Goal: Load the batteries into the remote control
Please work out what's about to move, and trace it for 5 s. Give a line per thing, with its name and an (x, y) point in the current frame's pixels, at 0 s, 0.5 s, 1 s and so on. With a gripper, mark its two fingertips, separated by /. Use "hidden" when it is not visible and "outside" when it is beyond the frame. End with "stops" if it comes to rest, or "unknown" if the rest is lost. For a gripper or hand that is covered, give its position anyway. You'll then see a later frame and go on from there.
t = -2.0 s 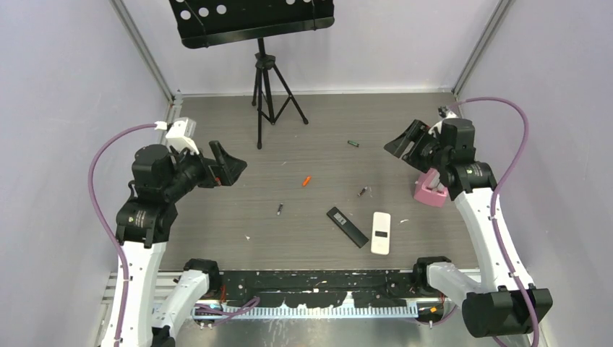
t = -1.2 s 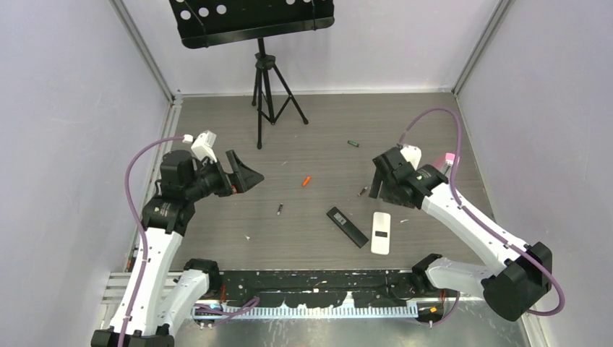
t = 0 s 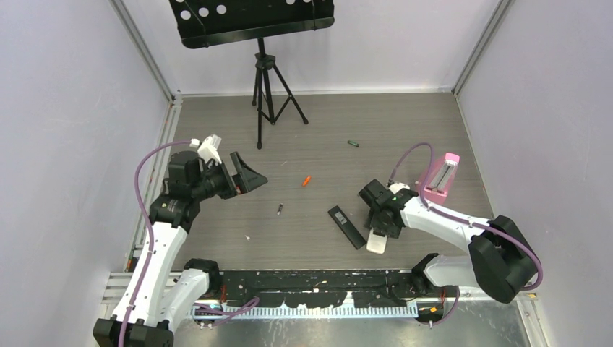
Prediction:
white remote control: (379, 233) (352, 210) (303, 204) (294, 202) (295, 194) (300, 175) (299, 169) (299, 162) (303, 160) (299, 154) (296, 159)
white battery cover: (376, 246) (353, 224) (311, 217) (302, 215) (305, 207) (310, 188) (310, 183) (312, 174) stops
robot's left gripper: (248, 185)/(266, 178) (265, 193)/(280, 183) (280, 193)/(293, 183) (289, 194)/(291, 192) (292, 186)/(294, 184) (293, 168)/(295, 166) (292, 162)/(294, 160) (293, 155)/(294, 153) (295, 151)/(295, 148) (291, 146)/(291, 143) (288, 149)/(289, 147)
robot's right gripper: (373, 228)/(388, 234) (344, 187)/(360, 189) (294, 205)/(307, 199) (284, 204)/(297, 197) (290, 194)/(314, 191) (309, 164)/(320, 181) (312, 169)/(317, 185) (306, 165)/(306, 170) (311, 165)/(311, 167) stops

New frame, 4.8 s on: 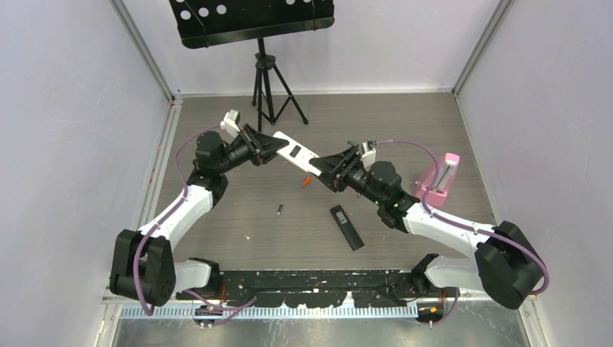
white remote control: (298, 153) (295, 164) (284, 172) (280, 174) (287, 175) (289, 172) (287, 169) (281, 163) (261, 159) (231, 164) (225, 169)
white battery cover: (314, 166) (313, 175) (313, 192) (317, 210) (321, 217) stops
robot's left gripper: (288, 145)/(288, 142) (287, 154)/(288, 152) (278, 171)/(280, 169) (273, 167)/(276, 165) (284, 166)/(286, 166) (284, 163)/(285, 163) (282, 158)/(282, 158) (284, 165)/(284, 163) (282, 166)/(283, 165) (232, 172)/(235, 171) (229, 177)/(233, 176)
robot's right gripper: (311, 160)/(313, 169) (314, 168)/(315, 170) (314, 179)/(314, 180) (316, 208)/(317, 209) (316, 199)/(328, 205) (310, 190)/(318, 194) (299, 176)/(301, 178) (294, 170)/(295, 170) (295, 163)/(302, 167) (291, 179)/(303, 182) (306, 181)/(317, 181)

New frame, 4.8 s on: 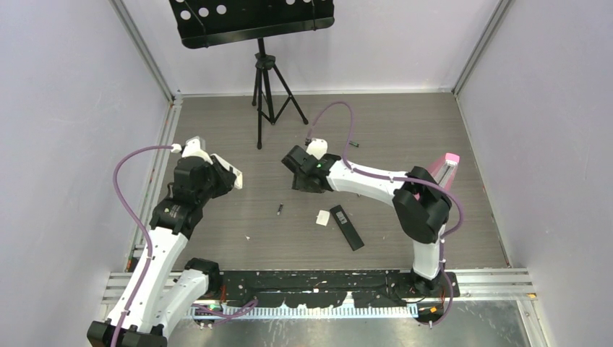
robot's right gripper: (300, 185)/(312, 186) (310, 184)/(323, 178) (312, 182)/(321, 169) (311, 182)/(316, 171) (309, 185)/(314, 172) (304, 186)/(308, 172) (298, 184)/(301, 170) (297, 181)/(299, 175) (302, 184)/(306, 171) (303, 185)/(306, 174) (298, 183)/(301, 170)

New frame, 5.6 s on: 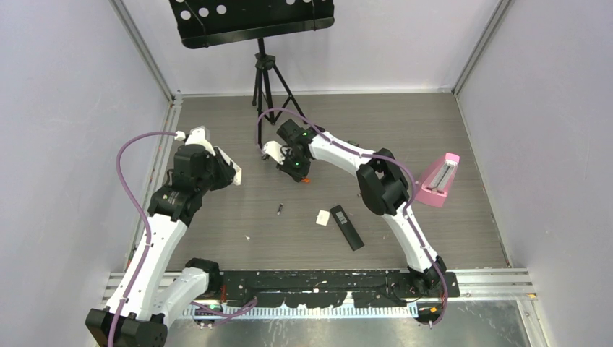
white remote control: (226, 165) (227, 165) (231, 166) (231, 166) (240, 166) (254, 166) (270, 160) (284, 147) (282, 144) stops
orange battery: (305, 180) (307, 177) (322, 173) (323, 173) hidden hidden hidden (309, 144) (305, 141) (302, 140) (300, 140)
robot's left gripper: (229, 172)/(233, 170) (230, 171)/(234, 170) (234, 172)/(238, 170) (235, 172)/(238, 171) (235, 173)/(239, 172) (243, 172)/(246, 171) (284, 167)/(286, 166) (290, 150)/(291, 149) (289, 147)/(289, 145) stops
robot's right gripper: (299, 180)/(299, 178) (303, 174)/(305, 173) (315, 170)/(326, 167) (318, 172)/(328, 170) (320, 175)/(328, 173) (324, 172)/(325, 172) (315, 149)/(316, 149) (309, 147)/(310, 147) (306, 141)/(307, 141) (301, 141)/(302, 141) (297, 140)/(304, 141)

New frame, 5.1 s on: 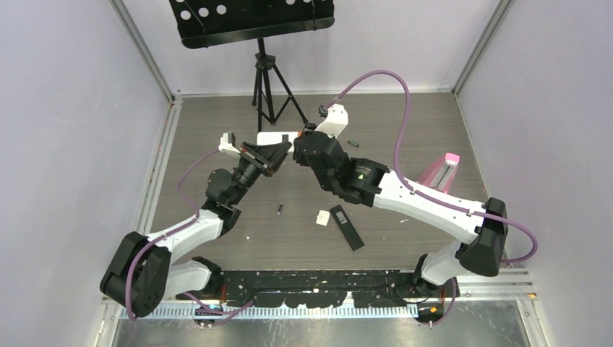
white remote control: (283, 142) (282, 141) (282, 141) (281, 140) (280, 139) (280, 139) (280, 139) (279, 137) (281, 141) (281, 146) (273, 153)
orange battery: (300, 140) hidden (298, 140) (298, 139) (297, 138) (297, 137) (297, 137) (296, 137) (298, 141) (298, 147) (290, 154)
robot's left gripper: (290, 144)/(289, 142) (289, 143)/(289, 142) (289, 143)/(288, 142) (288, 142)/(287, 141) (288, 141)/(287, 140) (287, 141)/(287, 139) (288, 141)/(287, 139) (287, 140)/(287, 138) (289, 142)/(288, 141) (288, 148)/(287, 145) (280, 154)/(279, 151)
robot's right gripper: (297, 140)/(304, 141) (293, 136)/(309, 138) (325, 114)/(338, 130) (303, 122)/(306, 144) (299, 124)/(300, 140) (298, 121)/(300, 139) (297, 124)/(300, 139) (297, 126)/(299, 136) (297, 130)/(301, 137) (298, 140)/(304, 143) (288, 145)/(307, 153)

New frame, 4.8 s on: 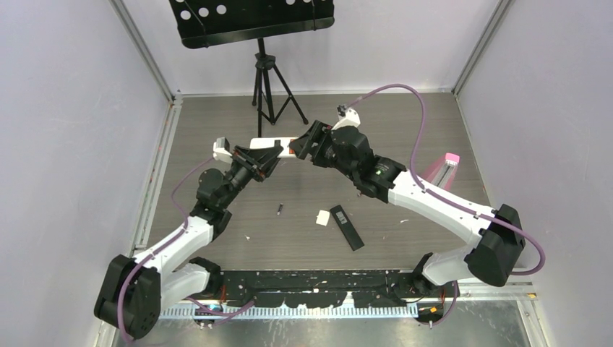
white remote control: (275, 148) (273, 157) (274, 159) (273, 159) (272, 159) (270, 165) (245, 174) (218, 173) (208, 175) stops
orange battery: (291, 148) (290, 158) (291, 161) (290, 161) (288, 161) (287, 168) (261, 178) (234, 175) (224, 177) stops
robot's left gripper: (282, 149)/(281, 147) (280, 161)/(280, 159) (280, 162)/(280, 160) (279, 162)/(279, 161) (280, 163)/(280, 161) (278, 165)/(278, 163) (251, 182)/(254, 180) (223, 174)/(226, 172) (214, 178)/(218, 177) (214, 178)/(218, 177) (221, 180)/(224, 179)
robot's right gripper: (291, 145)/(309, 150) (293, 143)/(303, 150) (293, 156)/(299, 159) (292, 159)/(297, 162) (287, 158)/(293, 161) (285, 158)/(299, 164) (295, 172)/(307, 176) (274, 207)/(288, 208) (280, 206)/(288, 206) (283, 209)/(289, 209) (291, 213)/(291, 213)

